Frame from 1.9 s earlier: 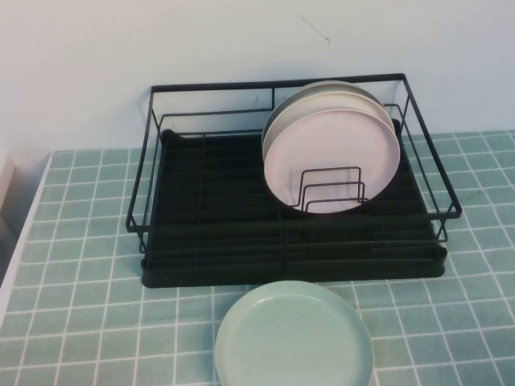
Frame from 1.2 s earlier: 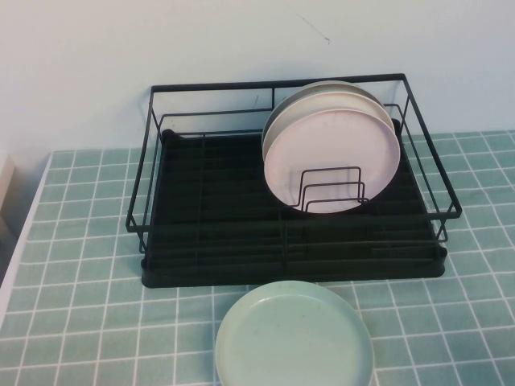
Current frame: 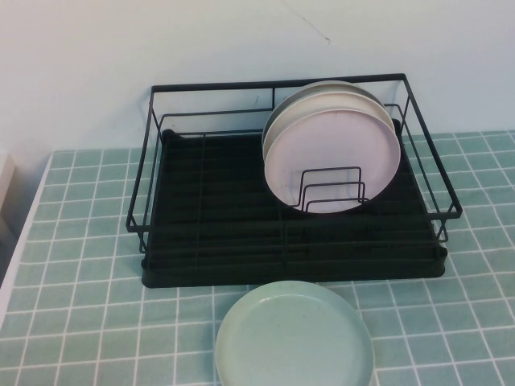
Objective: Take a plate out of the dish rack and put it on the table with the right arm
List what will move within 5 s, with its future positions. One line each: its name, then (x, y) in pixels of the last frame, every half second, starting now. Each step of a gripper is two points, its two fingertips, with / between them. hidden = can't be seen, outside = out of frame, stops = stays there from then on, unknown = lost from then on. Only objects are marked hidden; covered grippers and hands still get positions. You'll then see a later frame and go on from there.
pink plate: (332, 161) (332, 161) (332, 161) (332, 161) (332, 161) (331, 162) (331, 162) (331, 162) (330, 162) (337, 102) (351, 65)
black robot gripper: outside (493, 191)/(513, 147) (421, 134)/(436, 89) (371, 103)/(384, 59) (355, 113)/(368, 71) (344, 123)/(355, 83) (352, 134)/(356, 92) (354, 141)/(357, 102) (350, 139)/(355, 118) (348, 137)/(352, 133) outside

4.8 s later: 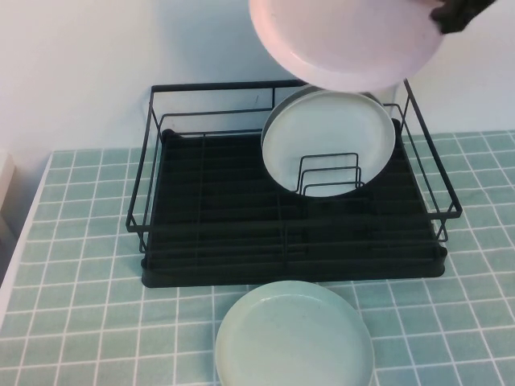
pink plate: (348, 13) (355, 143) (362, 273) (329, 312) (301, 324) (296, 330) (294, 339) (295, 351) stops
black robot gripper: outside outside (413, 312)/(415, 317) (375, 321)/(378, 325) (344, 328)/(347, 330) (333, 337)/(345, 324) (331, 337)/(358, 299) (375, 285)/(393, 254) (422, 236)/(423, 222) outside outside

